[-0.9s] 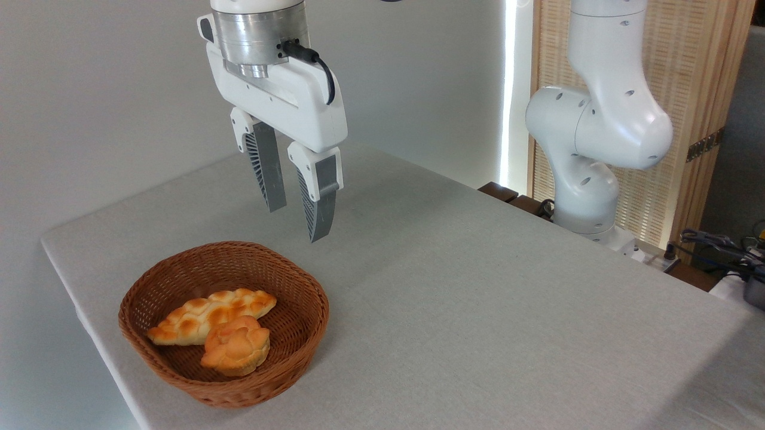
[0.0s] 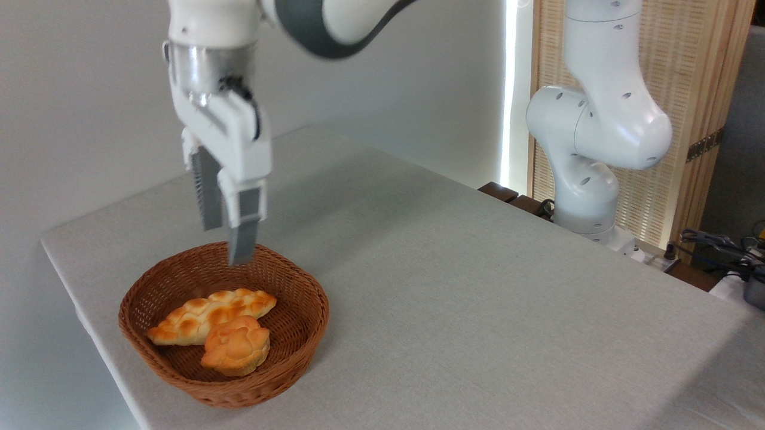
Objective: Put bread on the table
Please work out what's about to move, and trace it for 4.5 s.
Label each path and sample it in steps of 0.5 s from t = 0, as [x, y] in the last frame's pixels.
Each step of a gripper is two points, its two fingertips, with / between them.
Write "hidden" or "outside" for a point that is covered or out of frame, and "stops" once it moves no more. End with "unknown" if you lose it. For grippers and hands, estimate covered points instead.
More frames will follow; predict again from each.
round orange bread roll: [235, 346] [235, 346] [235, 346] [235, 347] [235, 343] [295, 286] [338, 276] [372, 280] [381, 281] [381, 281]
robot gripper: [213, 228]/[240, 263] [222, 270]/[237, 308] [231, 312]/[234, 353] [238, 330]/[239, 363] [237, 330]/[238, 352] [296, 273]/[302, 290] [335, 265]/[343, 281] [366, 272]/[374, 290] [323, 223]/[339, 254] [283, 206]/[319, 237]

